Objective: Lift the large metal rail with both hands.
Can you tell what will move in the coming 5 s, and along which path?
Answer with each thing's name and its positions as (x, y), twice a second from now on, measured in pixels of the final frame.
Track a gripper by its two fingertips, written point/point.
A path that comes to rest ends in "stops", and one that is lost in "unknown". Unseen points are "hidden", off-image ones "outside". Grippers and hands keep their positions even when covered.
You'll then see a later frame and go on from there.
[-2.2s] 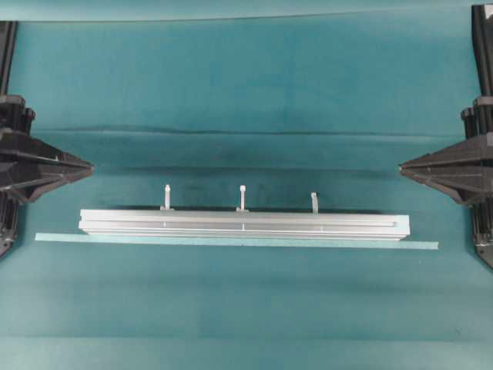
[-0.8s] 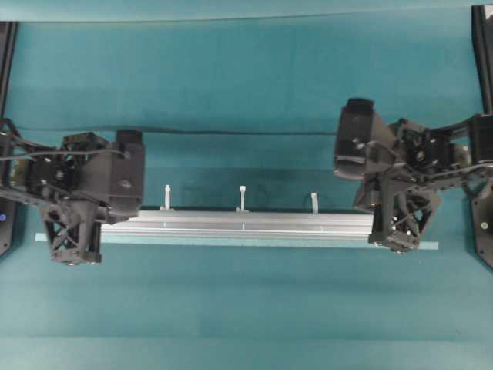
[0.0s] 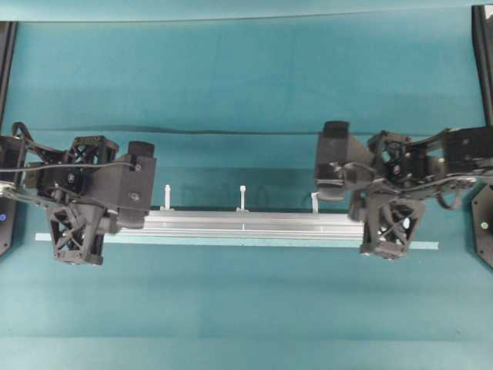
large silver metal rail: (244, 224) (244, 224) (244, 224) (244, 224) (244, 224) (244, 224) (244, 224) (243, 221) (238, 210) (234, 198) (235, 188)
left gripper: (130, 197)/(126, 227) (136, 196)/(132, 242) (152, 198)/(149, 241) (156, 200)/(154, 241) (157, 201)/(155, 241) (158, 208)/(156, 237) (158, 212)/(156, 234) (156, 207)/(154, 231) (142, 195)/(140, 221) (129, 182)/(126, 210) (121, 169)/(119, 202)
right gripper: (349, 193)/(348, 216) (340, 199)/(337, 245) (340, 203)/(337, 247) (339, 206)/(336, 248) (337, 209)/(335, 249) (336, 213)/(334, 243) (336, 216)/(334, 238) (334, 214)/(332, 237) (339, 200)/(337, 226) (344, 186)/(342, 214) (355, 174)/(353, 205)

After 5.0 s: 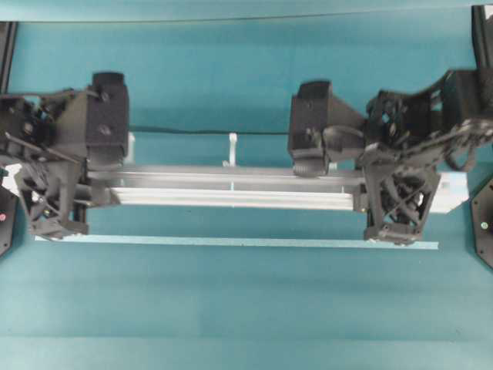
large silver metal rail: (235, 188) (236, 163) (234, 152) (233, 142) (233, 144) (234, 169) (230, 192) (239, 202) (245, 211) (245, 219) (243, 226)
left gripper: (122, 170)/(119, 202) (104, 137)/(104, 183) (87, 118)/(94, 169) (86, 110)/(94, 161) (93, 116)/(100, 165) (124, 154)/(123, 188) (138, 180)/(137, 208) (154, 192)/(152, 217) (165, 201)/(163, 225) (166, 208)/(165, 230) (166, 213)/(165, 234)
right gripper: (354, 174)/(353, 205) (375, 146)/(373, 186) (376, 138)/(373, 182) (376, 126)/(373, 171) (373, 126)/(371, 170) (349, 153)/(347, 185) (325, 179)/(323, 206) (324, 190)/(323, 214) (328, 201)/(326, 223) (326, 209)/(324, 232) (323, 216)/(321, 238)

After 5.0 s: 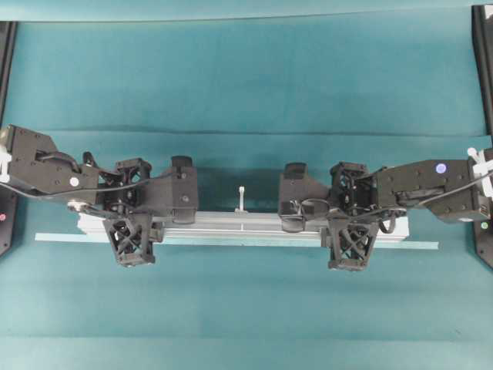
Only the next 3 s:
left gripper: (166, 214)/(165, 234) (166, 214)/(165, 234) (167, 212)/(165, 234) (171, 202)/(170, 240) (169, 197)/(167, 240) (167, 190)/(164, 235) (160, 180)/(159, 223)
right gripper: (323, 217)/(320, 238) (324, 217)/(322, 238) (325, 215)/(323, 238) (321, 204)/(318, 242) (318, 200)/(315, 244) (316, 193)/(312, 240) (318, 180)/(315, 229)

